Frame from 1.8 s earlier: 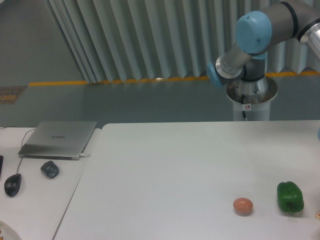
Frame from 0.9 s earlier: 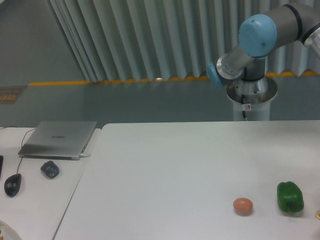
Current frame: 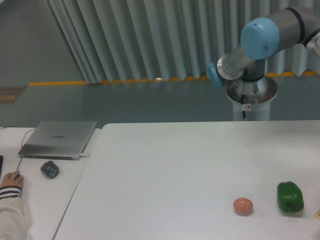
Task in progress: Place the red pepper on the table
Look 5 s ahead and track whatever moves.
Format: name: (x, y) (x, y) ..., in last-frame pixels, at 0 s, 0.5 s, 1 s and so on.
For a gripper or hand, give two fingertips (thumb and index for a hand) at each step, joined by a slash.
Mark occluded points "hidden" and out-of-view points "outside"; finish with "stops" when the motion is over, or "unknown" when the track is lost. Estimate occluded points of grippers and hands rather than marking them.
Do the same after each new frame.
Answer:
human hand: (3, 181)/(10, 173) (2, 181)/(7, 175) (1, 182)/(6, 175) (1, 182)/(6, 175) (0, 182)/(2, 175) outside outside outside outside outside outside

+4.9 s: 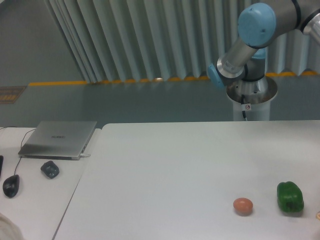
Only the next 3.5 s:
red pepper: hidden hidden hidden (286, 166) (251, 168) (234, 169) (232, 173) (235, 179)
gripper: outside outside outside (291, 171)/(280, 161) (253, 173)/(244, 163) (242, 175)/(234, 163) (240, 178)/(232, 166) (239, 182)/(229, 166)

